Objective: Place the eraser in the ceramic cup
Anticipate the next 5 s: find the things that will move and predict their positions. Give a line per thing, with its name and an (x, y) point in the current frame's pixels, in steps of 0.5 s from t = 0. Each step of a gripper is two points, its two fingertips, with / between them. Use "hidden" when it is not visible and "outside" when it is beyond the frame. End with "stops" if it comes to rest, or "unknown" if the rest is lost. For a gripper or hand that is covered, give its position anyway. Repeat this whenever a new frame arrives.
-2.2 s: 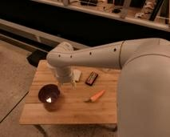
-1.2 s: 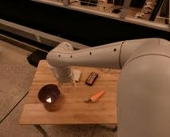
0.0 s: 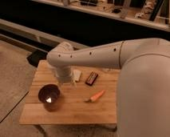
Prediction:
white eraser: (76, 75) (76, 75) (76, 75) (76, 75) (76, 75) (76, 75) (76, 75) (76, 75) (76, 75) (76, 73) (76, 69)
robot's right gripper: (59, 90)/(76, 89) (61, 87)/(76, 85) (63, 80)/(78, 78) (66, 75)/(80, 74) (68, 75)/(80, 74) (69, 76)/(81, 75) (69, 76)/(81, 76) (69, 76)/(81, 76) (72, 77)/(79, 77) (76, 75)/(77, 75) (75, 70)/(76, 70)

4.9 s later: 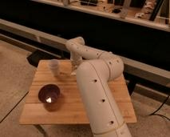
white eraser: (76, 70) (75, 66) (76, 64) (77, 63) (73, 60) (68, 59) (63, 59) (57, 58) (55, 58) stops
robot's right gripper: (76, 71)/(77, 71) (75, 67)/(76, 66) (76, 64)/(77, 64) (75, 62)/(76, 62) (70, 59)/(71, 59) (66, 59)/(67, 58) (61, 58)/(62, 57) (54, 56)/(55, 56) (52, 56)/(53, 55) (53, 54)/(54, 54) (52, 56)/(53, 56)

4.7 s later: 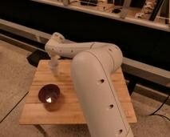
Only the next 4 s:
white eraser: (55, 57) (54, 59) (54, 62) (54, 62) (54, 62) (54, 63) (54, 65) stops
robot's right gripper: (52, 55)/(53, 54) (52, 57)/(53, 57) (52, 60)/(53, 59) (51, 59)/(52, 59) (48, 62)/(56, 57) (45, 64)/(59, 56) (45, 64)/(59, 57) (46, 63)/(60, 55) (48, 60)/(63, 52)

